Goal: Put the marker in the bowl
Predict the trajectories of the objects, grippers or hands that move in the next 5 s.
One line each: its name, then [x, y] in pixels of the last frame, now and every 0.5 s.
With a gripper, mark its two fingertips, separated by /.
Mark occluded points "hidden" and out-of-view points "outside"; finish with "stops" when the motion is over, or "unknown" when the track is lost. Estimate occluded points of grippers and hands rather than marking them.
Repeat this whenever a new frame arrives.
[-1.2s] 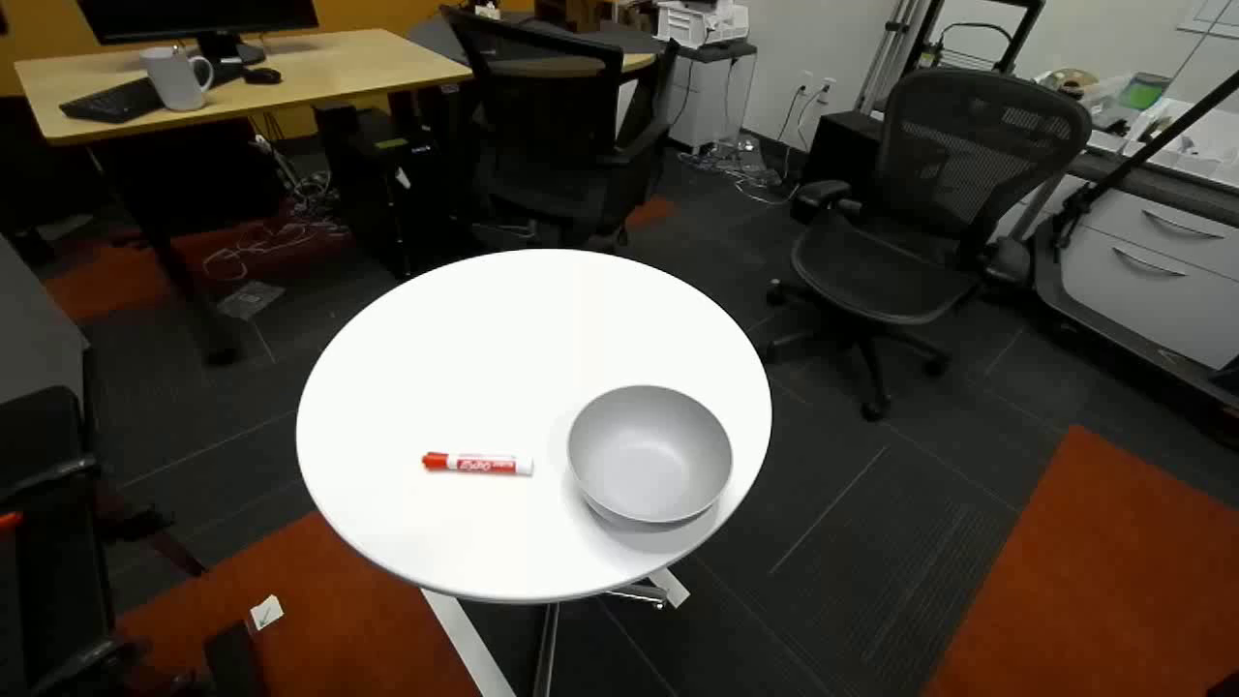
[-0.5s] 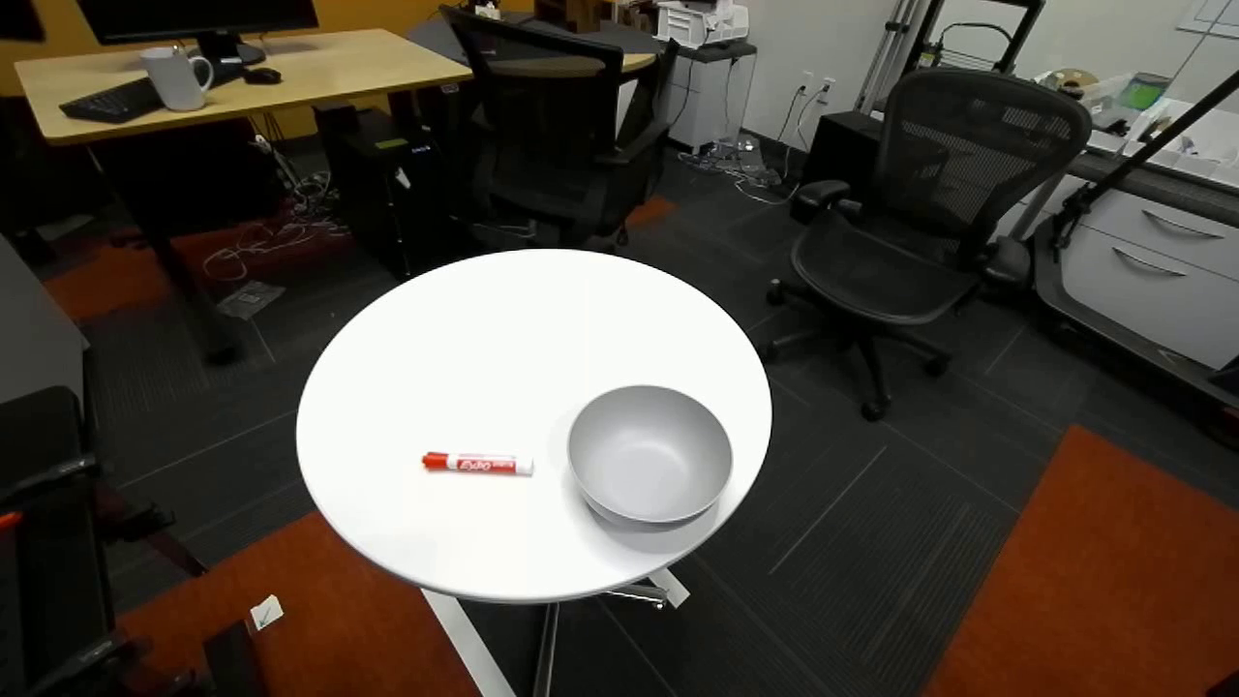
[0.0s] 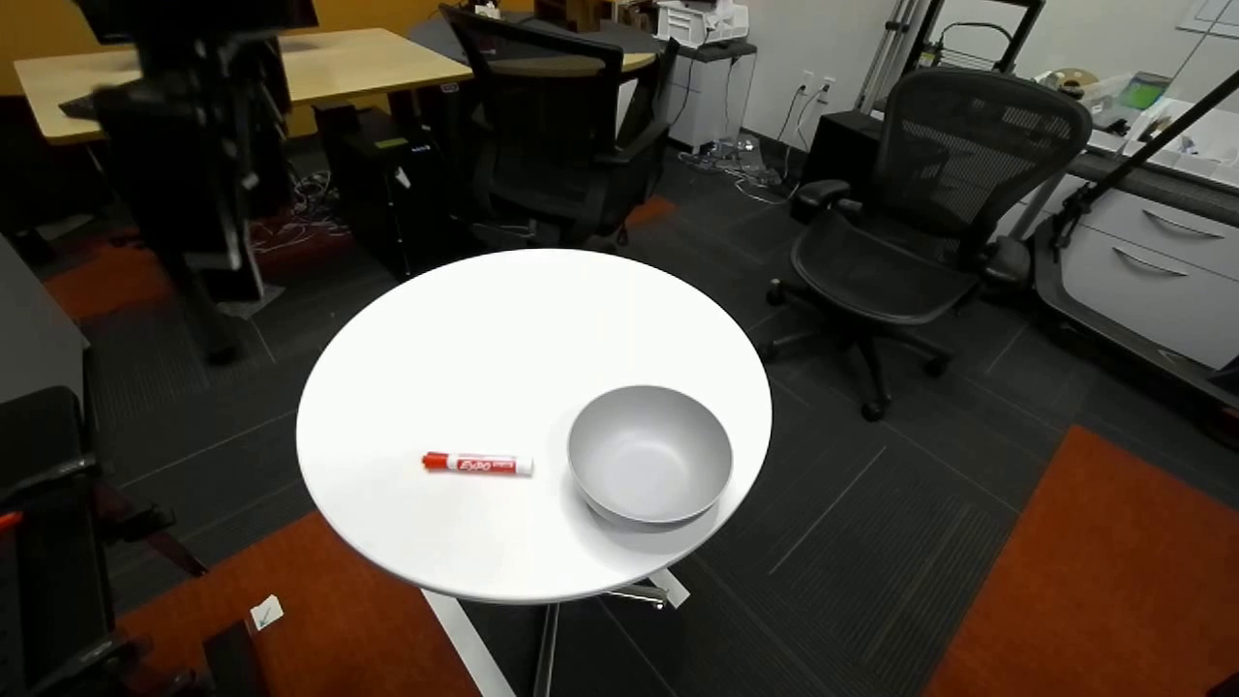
red and white marker: [478, 465] [478, 465] [478, 465] [478, 465] [478, 465] [478, 465] [482, 455] [506, 420] [570, 379] [622, 376] [639, 417]
gripper: [251, 290]/[278, 201] [350, 388]/[383, 302] [402, 429]/[432, 354] [428, 453]/[453, 385] [466, 490]/[485, 423] [480, 496]/[493, 444] [497, 475]/[500, 459] [523, 427]/[524, 415] [593, 387]/[593, 373] [657, 378]/[656, 364] [664, 414]/[663, 400]

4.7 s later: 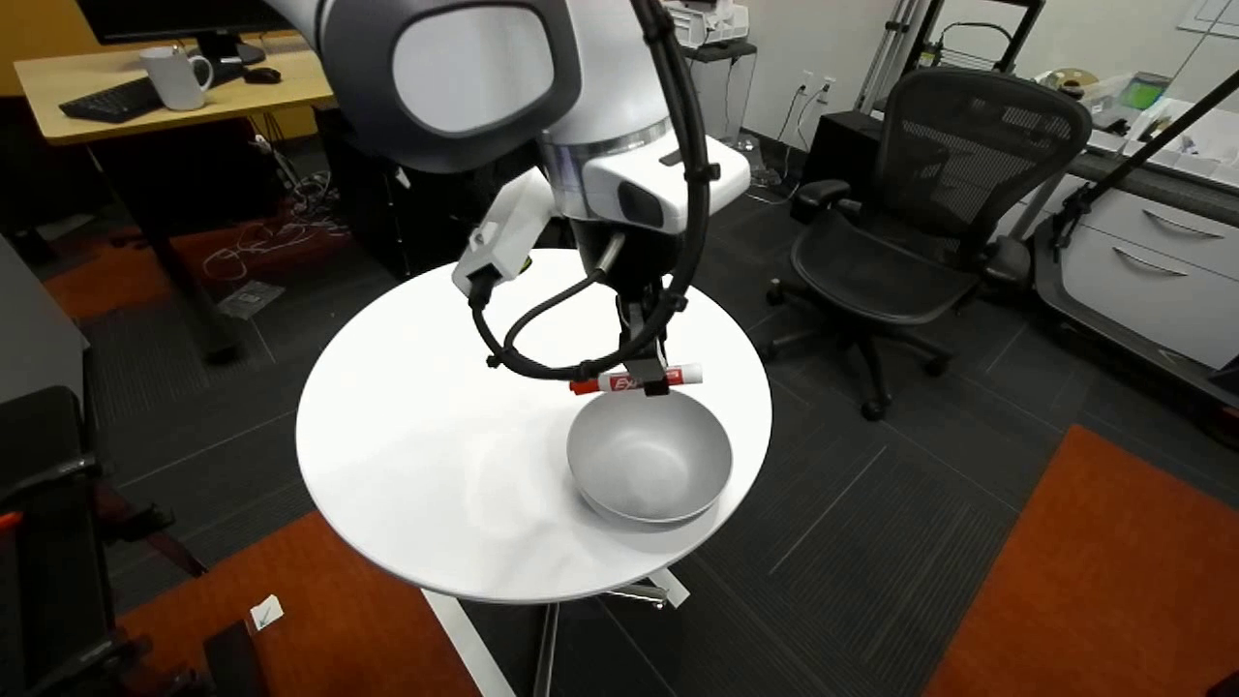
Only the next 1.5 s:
red and white marker: [637, 379] [641, 436] [643, 470] [643, 470]
gripper: [660, 390]/[660, 376] [666, 424]/[666, 410] [672, 443]/[671, 395] [674, 442]/[673, 379]

